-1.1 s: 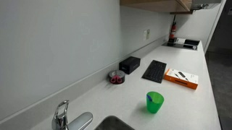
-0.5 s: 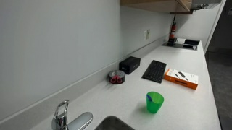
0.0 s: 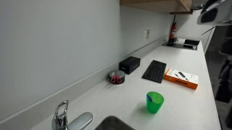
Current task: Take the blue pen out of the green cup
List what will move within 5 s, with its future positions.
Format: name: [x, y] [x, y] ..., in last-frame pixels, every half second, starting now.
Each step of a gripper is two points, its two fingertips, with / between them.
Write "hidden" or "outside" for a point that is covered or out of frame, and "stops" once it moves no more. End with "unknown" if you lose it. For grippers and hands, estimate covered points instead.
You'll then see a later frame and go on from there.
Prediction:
blue pen: [152, 103] [152, 103] [152, 103] [152, 103] [152, 103] [152, 103] [152, 103] [152, 100] [156, 87] [165, 79] [167, 79]
green plastic cup: [155, 102] [155, 102] [155, 102] [155, 102] [155, 102] [155, 104] [155, 106] [154, 109] stops
gripper: [224, 101]/outside [181, 96]/[175, 111] [179, 95]/[172, 110] [168, 86]/[159, 96] [161, 89]/[151, 98] [156, 94]/[146, 102] [149, 96]/[146, 99] [150, 91]/[148, 92] [153, 75]/[151, 76] [164, 66]/[162, 67] [166, 68]/[164, 69]

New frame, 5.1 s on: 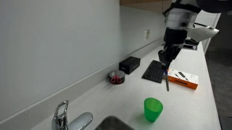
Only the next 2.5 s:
blue pen: [167, 79] [156, 88] [147, 92] [146, 91] [149, 91] [149, 91]
gripper: [165, 68]/[164, 69] [154, 78]/[152, 79] [143, 83]/[141, 84] [138, 82]/[135, 83] [139, 79]/[130, 82] [139, 76]/[128, 80]

